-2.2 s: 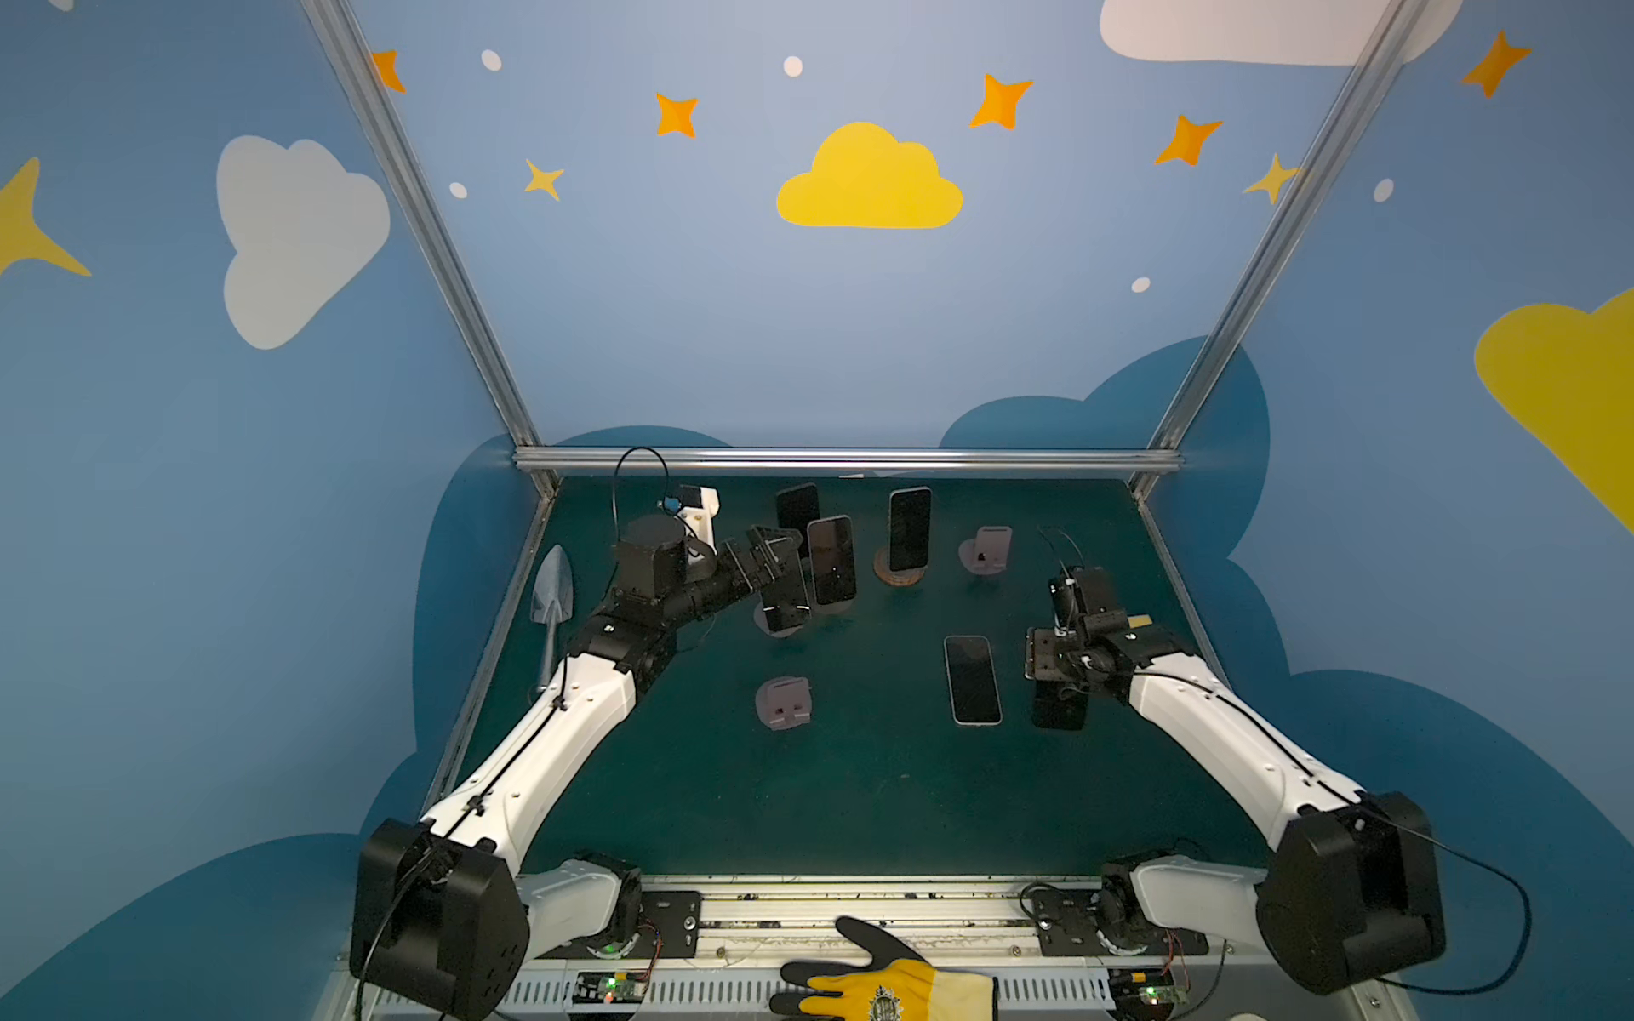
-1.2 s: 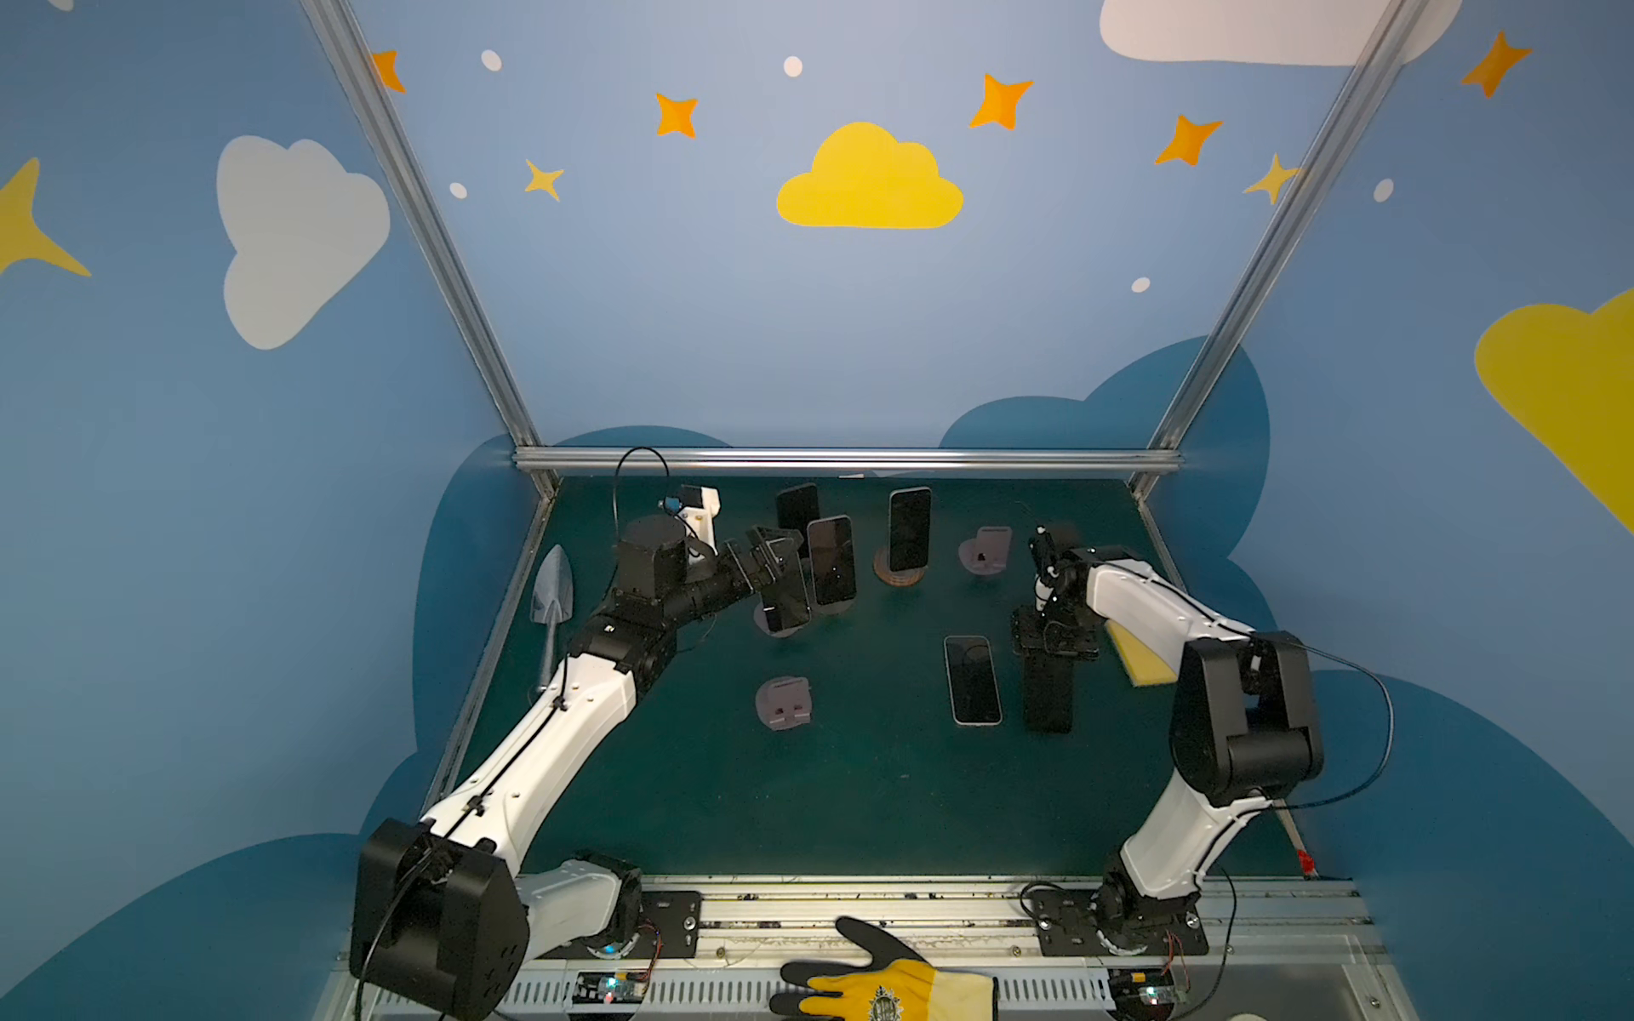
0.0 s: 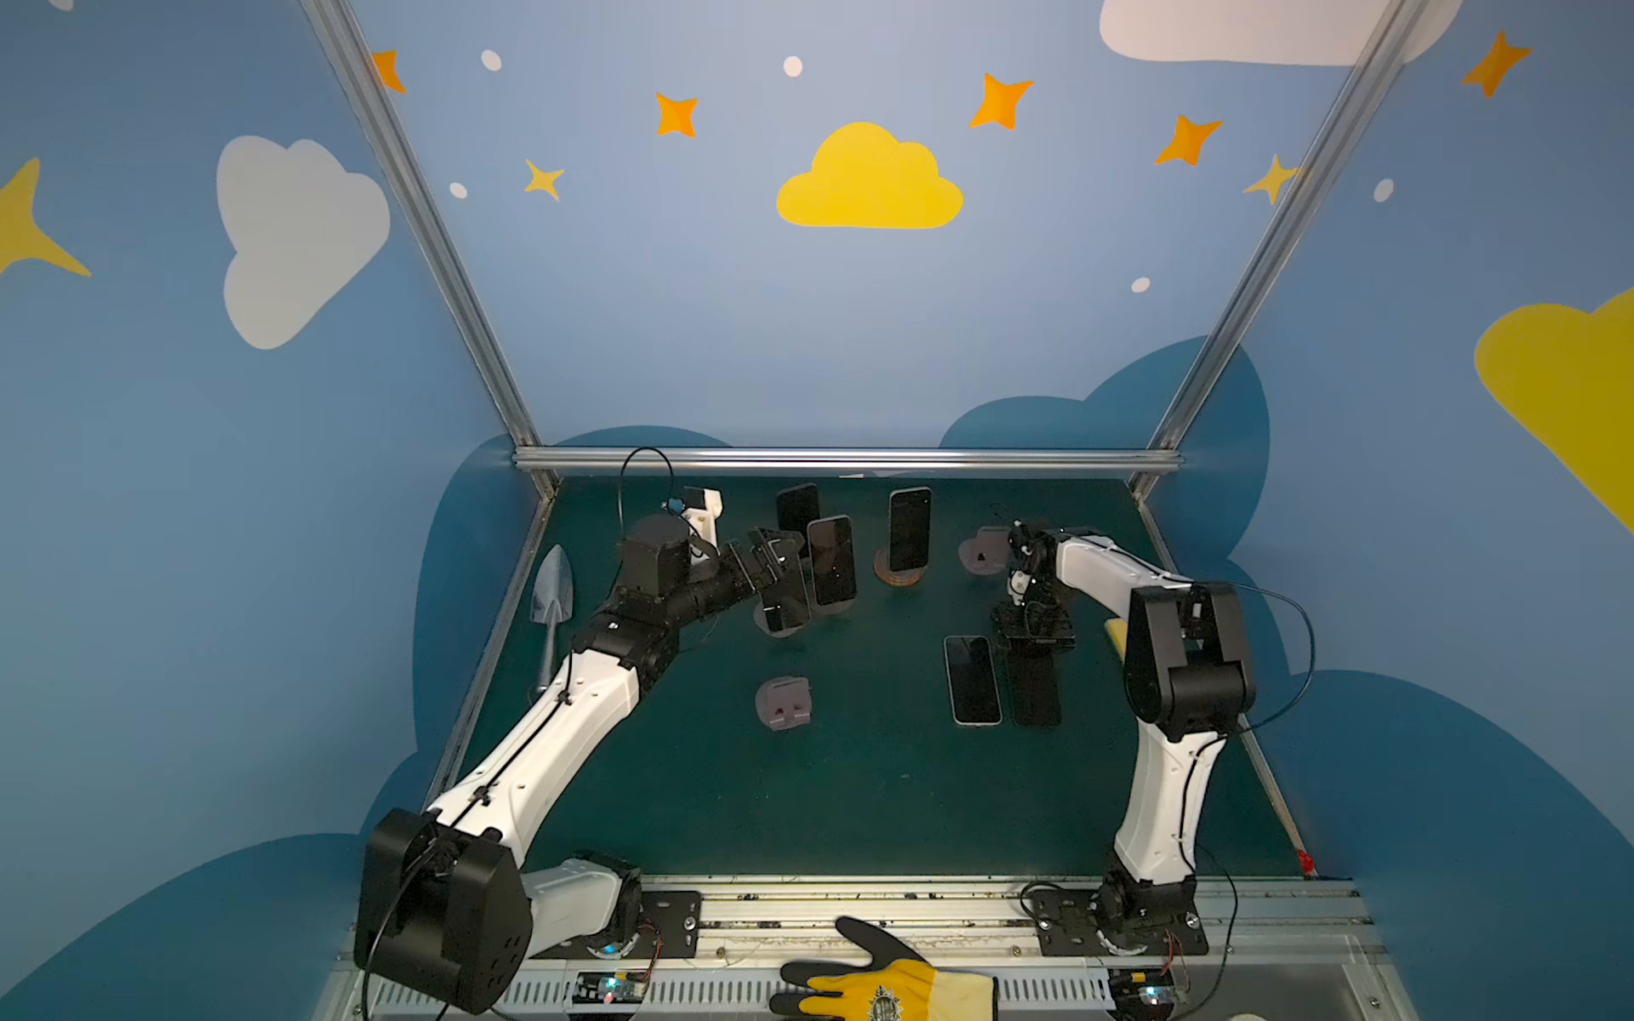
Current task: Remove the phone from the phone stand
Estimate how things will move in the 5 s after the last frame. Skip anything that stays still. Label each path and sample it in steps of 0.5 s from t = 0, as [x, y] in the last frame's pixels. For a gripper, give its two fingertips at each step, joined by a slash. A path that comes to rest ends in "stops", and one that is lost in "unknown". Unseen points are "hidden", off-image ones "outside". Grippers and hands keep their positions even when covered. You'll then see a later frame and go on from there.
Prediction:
left gripper: [781, 533]/[799, 567] [781, 533]/[799, 567] [781, 533]/[799, 567] [777, 533]/[795, 566] [708, 527]/[728, 562] [664, 540]/[682, 568] [659, 539]/[677, 567] [656, 533]/[677, 559] [657, 530]/[677, 558] [661, 528]/[682, 557] [677, 529]/[697, 560]
right gripper: [1003, 643]/[1062, 643] [996, 643]/[1065, 643] [994, 641]/[1068, 642] [1003, 615]/[1072, 619] [908, 657]/[910, 611] [791, 713]/[797, 672] [751, 720]/[786, 699] [756, 717]/[789, 699] [759, 714]/[788, 699] [765, 710]/[788, 699] [776, 711]/[799, 700]

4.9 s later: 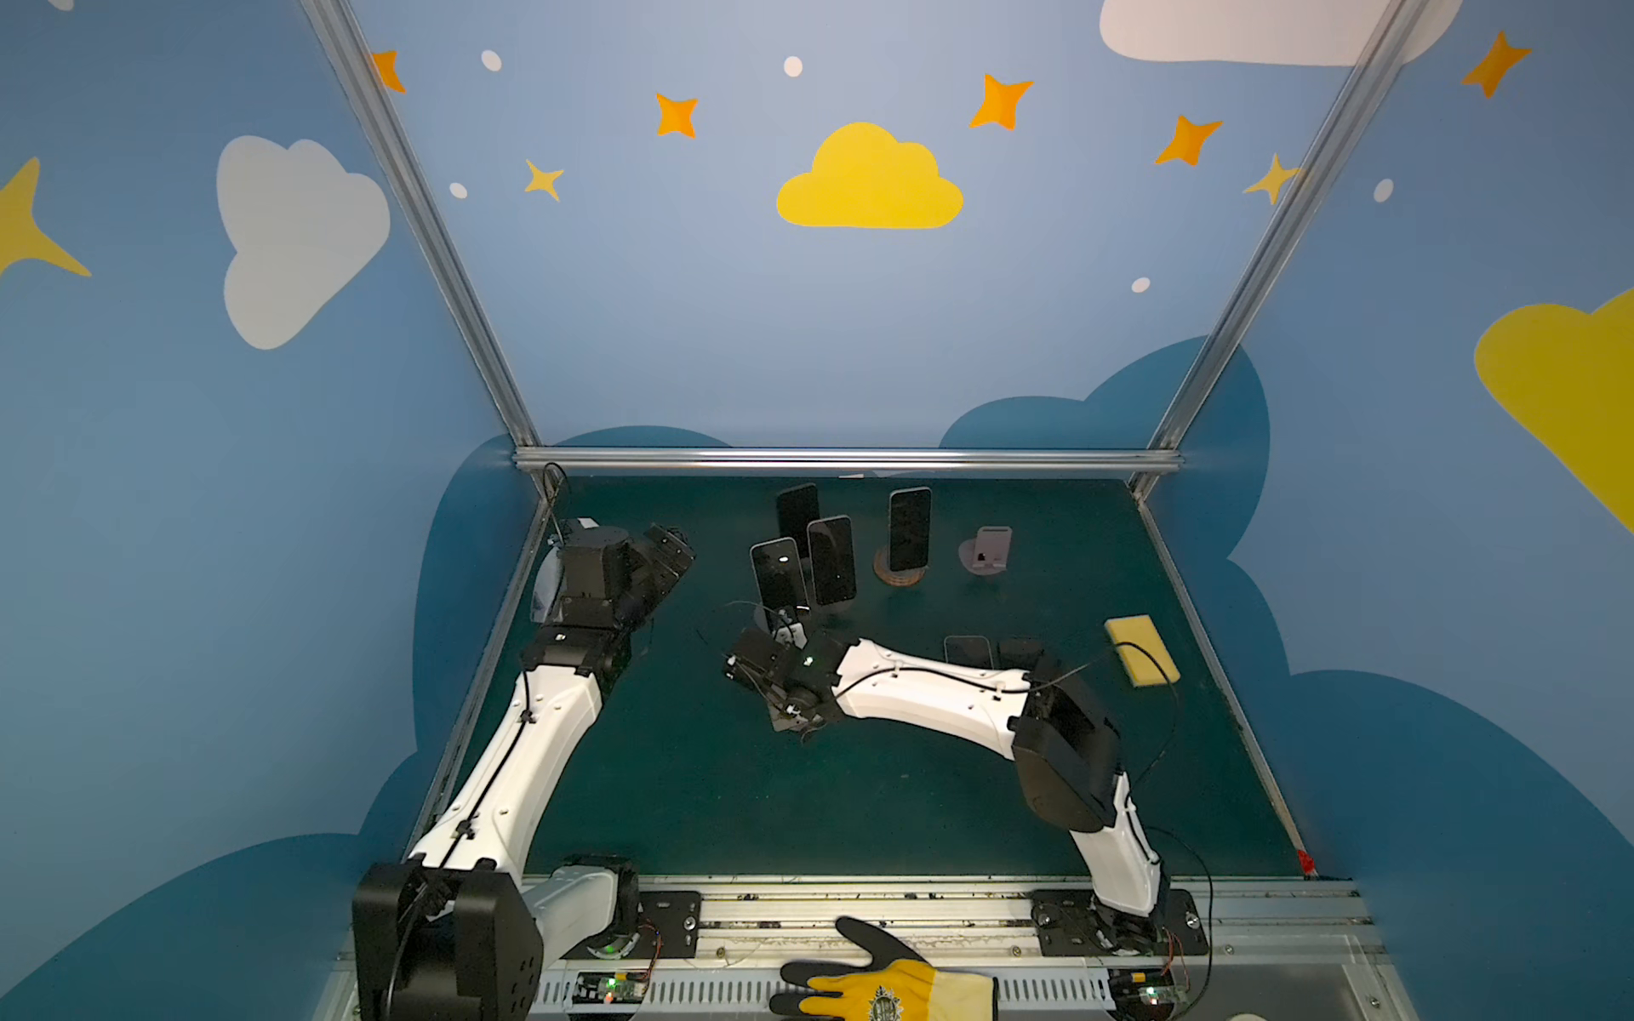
purple-grey phone stand: [794, 704] [807, 710] [863, 684] [998, 595] [1041, 554] [1040, 554] [1037, 558] [1040, 560] [1043, 562] [1044, 562] hidden
left gripper: [671, 528]/[692, 559] [697, 531]/[717, 562] [710, 523]/[730, 559] [725, 526]/[743, 562] [731, 528]/[749, 564] [739, 526]/[757, 562] [744, 528]/[762, 564] [743, 530]/[761, 564] [738, 530]/[756, 564] [726, 528]/[744, 563] [708, 531]/[725, 564]
right gripper: [774, 710]/[797, 699] [786, 715]/[809, 704] [845, 689]/[868, 676] [983, 600]/[1003, 587] [1031, 553]/[1052, 547] [1034, 545]/[1057, 544] [1029, 546]/[1057, 548] [1027, 543]/[1064, 550] [1027, 524]/[1063, 519] [1008, 528]/[1018, 484] [939, 607]/[938, 559]

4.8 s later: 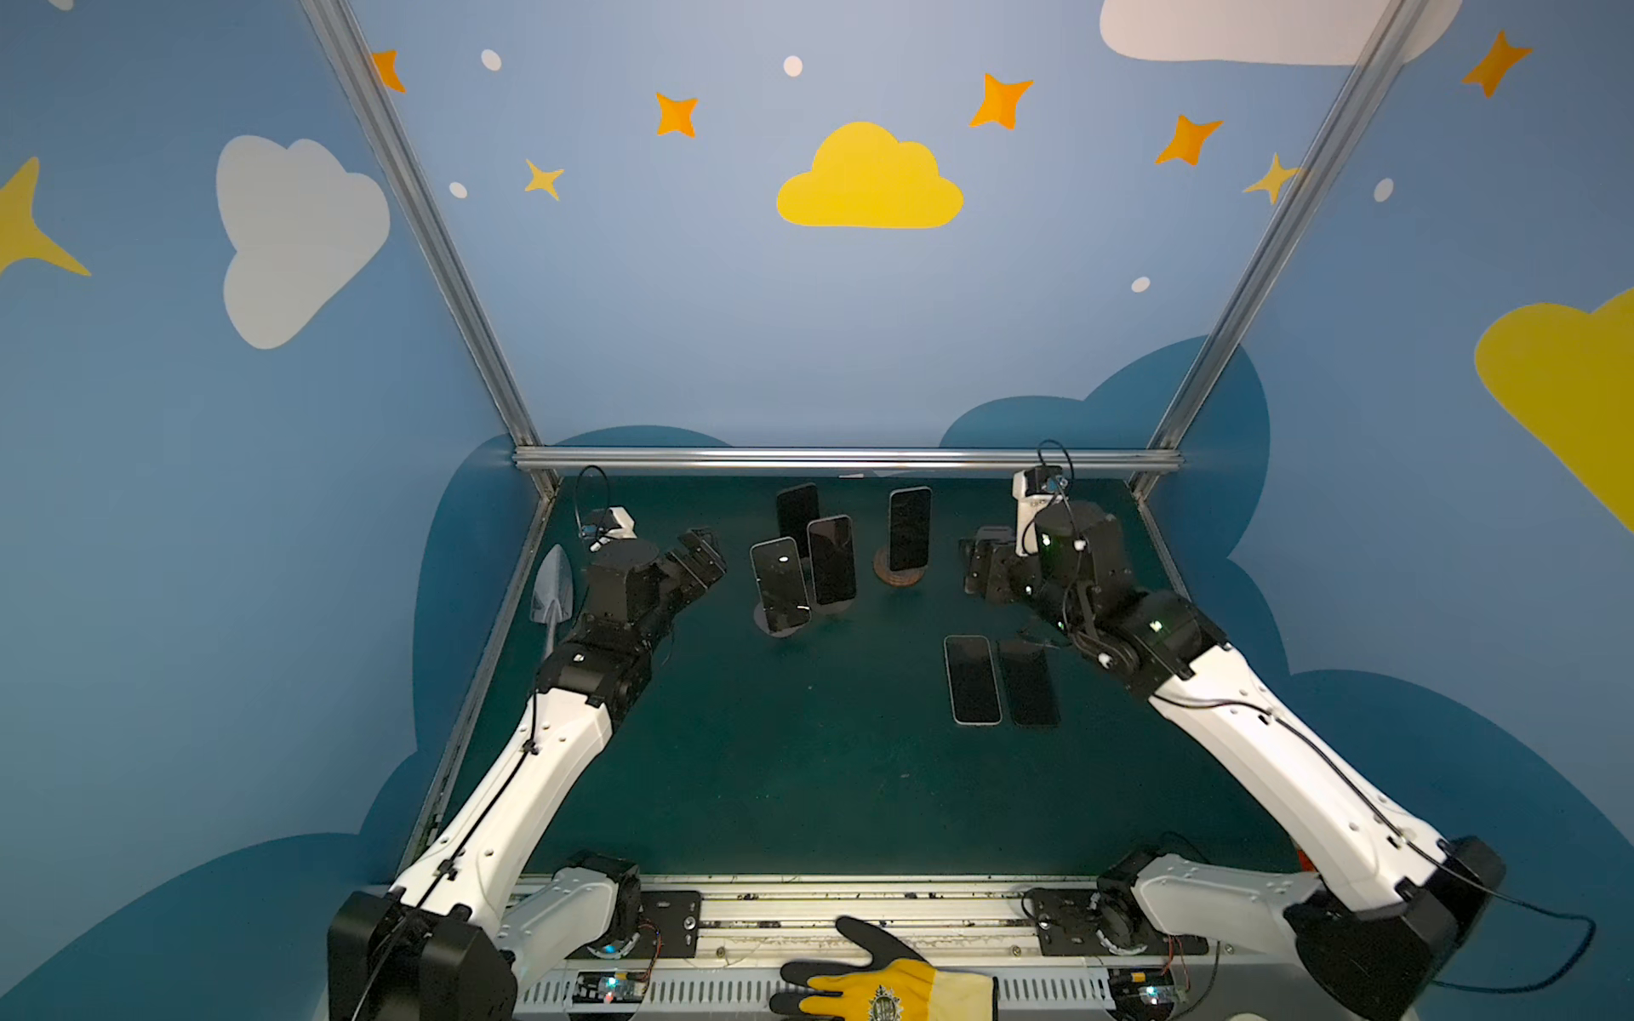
right gripper: [965, 592]/[965, 544] [887, 636]/[884, 591] [830, 648]/[825, 603] [875, 573]/[874, 529] [901, 526]/[903, 484] [895, 523]/[898, 481] [891, 523]/[894, 480] [888, 526]/[891, 483] [890, 527]/[895, 490] stops

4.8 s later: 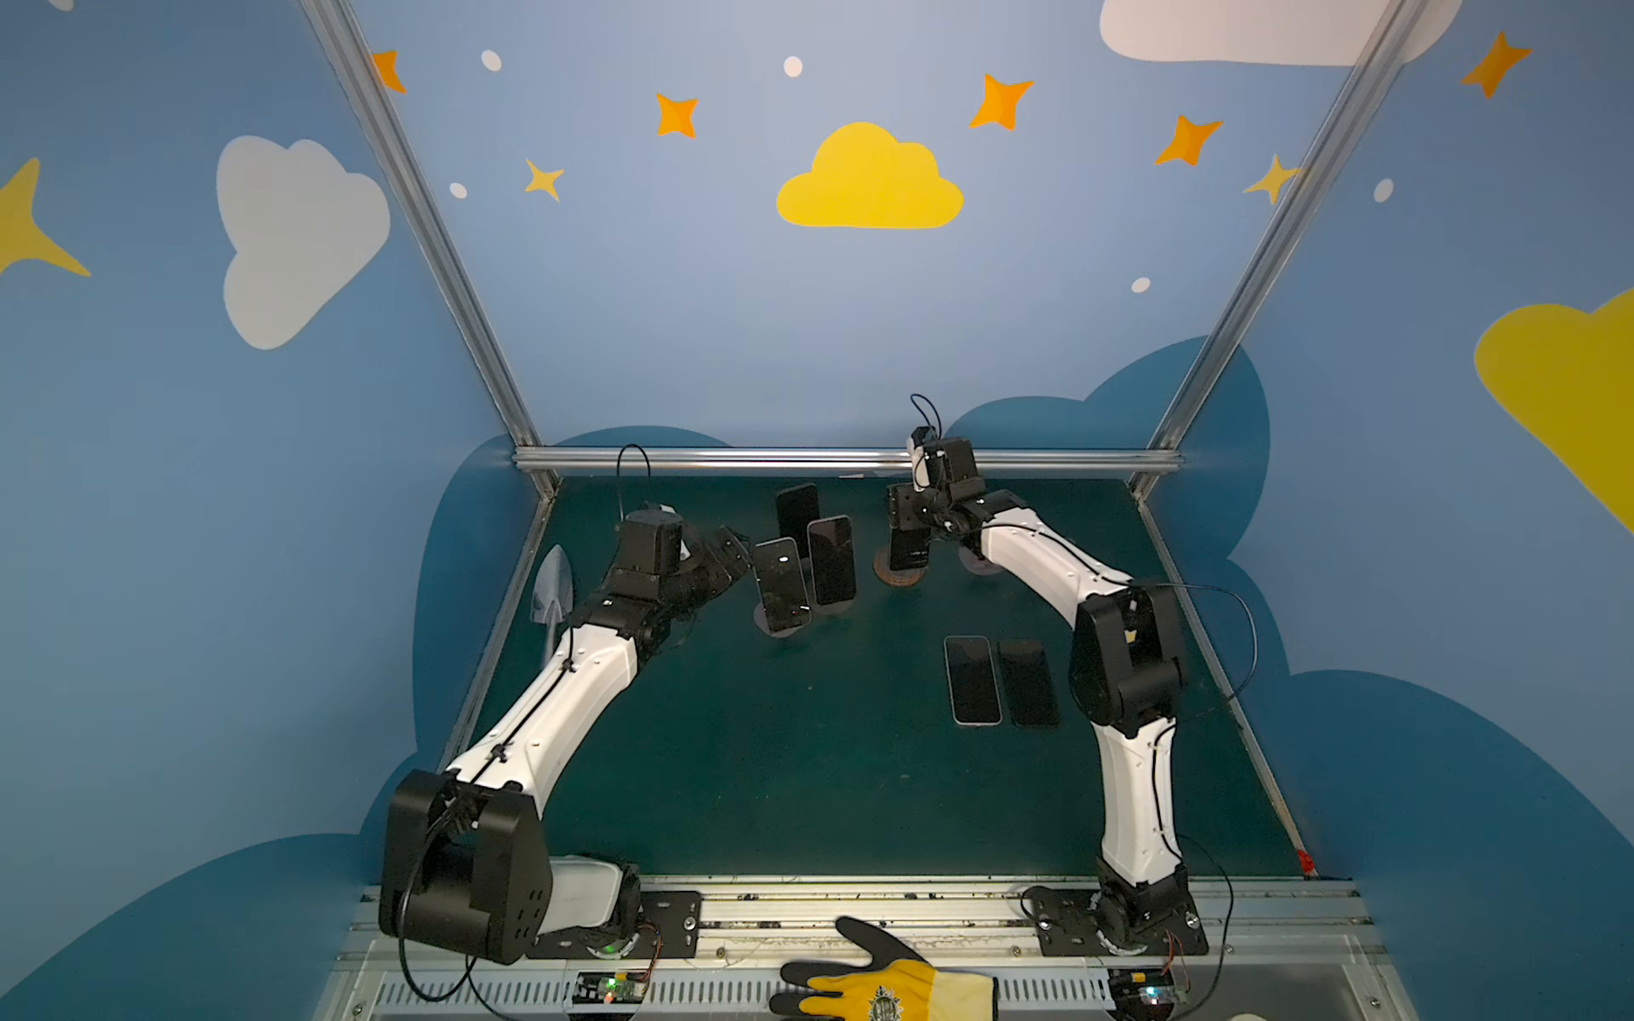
black phone with silver edge: [909, 528] [911, 523] [914, 534] [919, 589] [920, 656] [917, 699] [917, 692] stops
right gripper: [894, 526]/[904, 495] [895, 521]/[905, 489] [897, 532]/[908, 498] [900, 588]/[911, 552] [897, 644]/[923, 619] [888, 666]/[942, 666] [887, 661]/[943, 661] [886, 656]/[945, 656] [884, 653]/[946, 653] [882, 650]/[947, 650] [881, 635]/[936, 626]

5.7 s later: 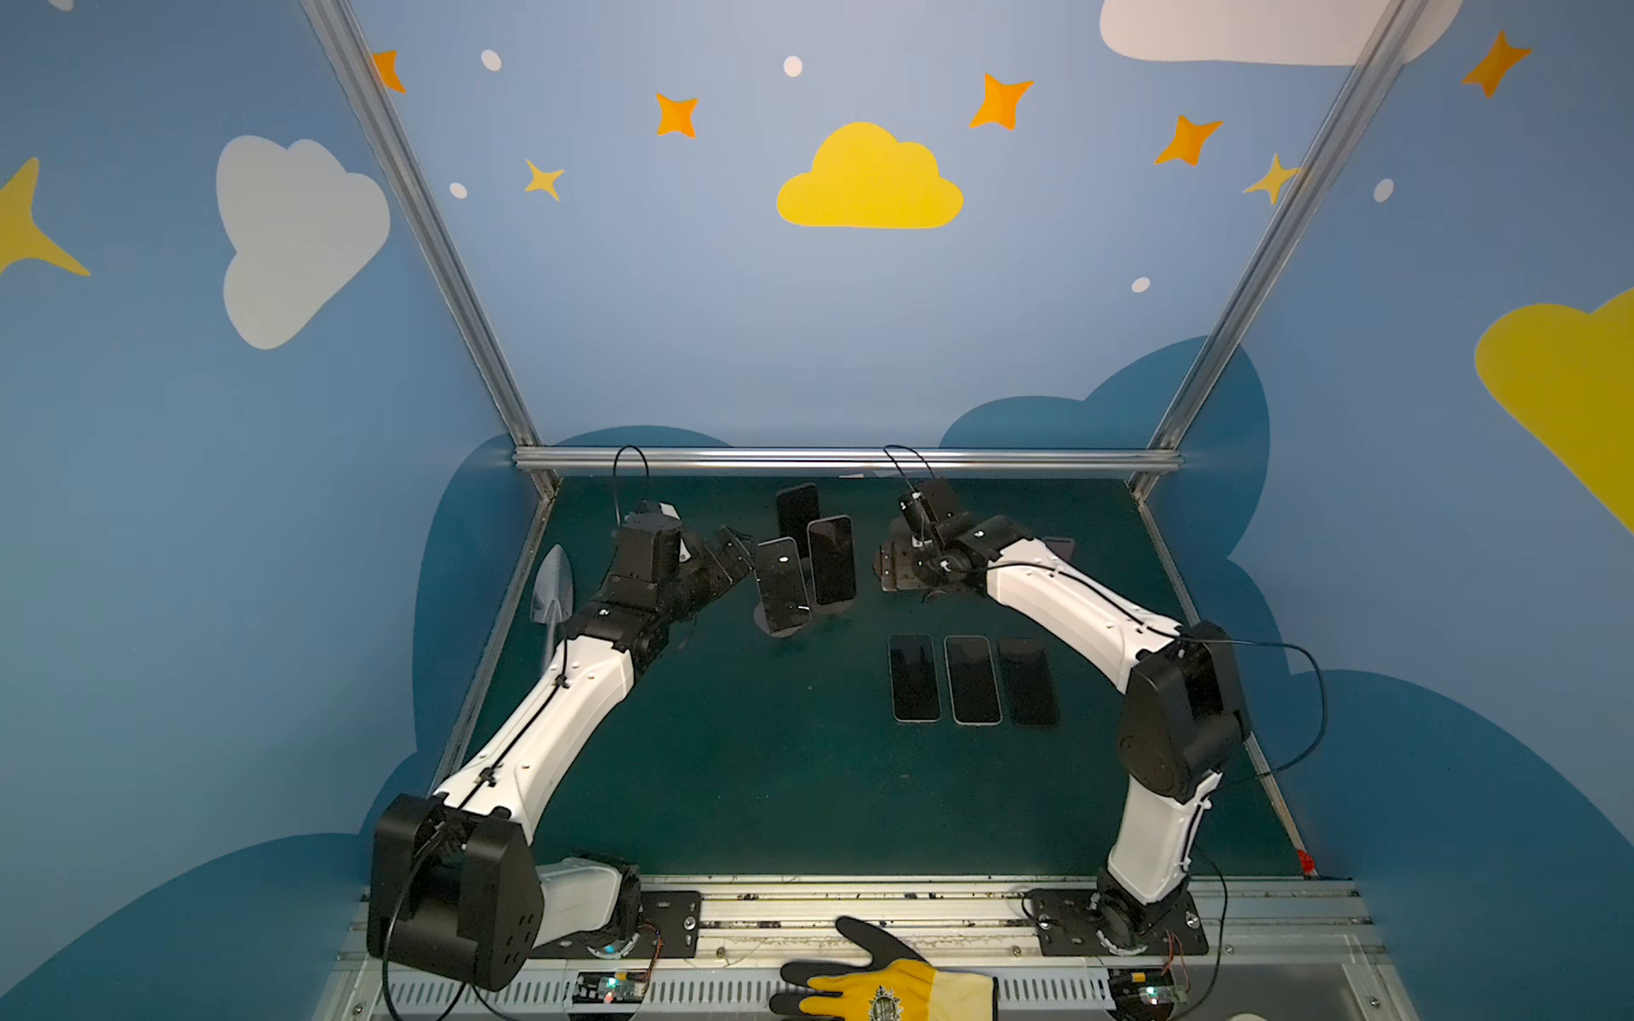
left gripper: [740, 531]/[758, 564] [736, 529]/[754, 564] [736, 530]/[752, 566] [739, 532]/[754, 567] [743, 536]/[758, 569] [741, 536]/[757, 569] [739, 536]/[754, 569] [721, 535]/[738, 567] [702, 533]/[720, 563] [689, 530]/[707, 559] [683, 528]/[701, 556]
right gripper: [883, 587]/[896, 546] [882, 556]/[890, 516] [878, 540]/[885, 499] [877, 545]/[886, 509] [886, 554]/[896, 528] [901, 548]/[911, 522] [909, 545]/[917, 515] [886, 559]/[888, 519] [860, 569]/[857, 523] [830, 555]/[826, 510] [809, 551]/[805, 507]

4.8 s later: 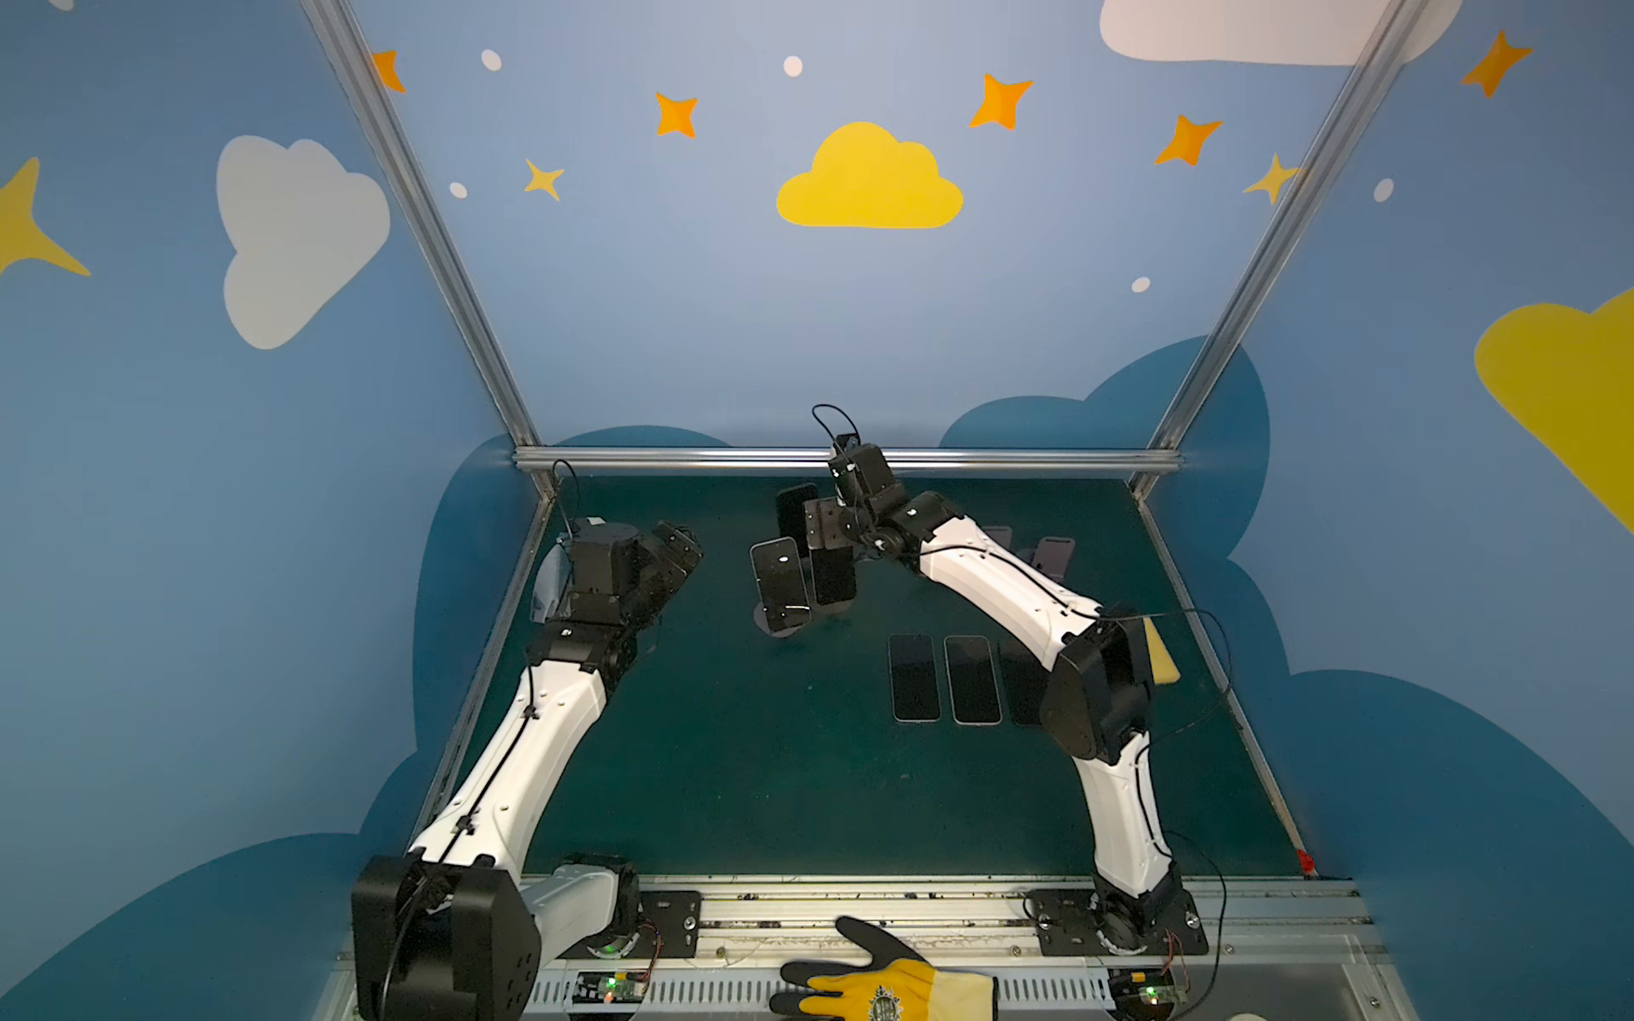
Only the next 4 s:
black phone with pinkish edge: [832, 559] [832, 559] [832, 559] [832, 559] [832, 559] [832, 559] [845, 562] [868, 575] [874, 602]
left gripper: [682, 528]/[700, 556] [687, 529]/[705, 556] [692, 530]/[710, 556] [691, 528]/[709, 556] [688, 527]/[706, 555] [690, 526]/[708, 554] [706, 527]/[723, 556] [733, 529]/[749, 561] [733, 525]/[750, 559]
right gripper: [812, 546]/[807, 503] [806, 554]/[803, 510] [804, 556]/[802, 513] [805, 561]/[803, 520] [809, 564]/[807, 526] [812, 564]/[809, 528] [826, 567]/[823, 532] [849, 581]/[846, 544] [853, 608]/[850, 570]

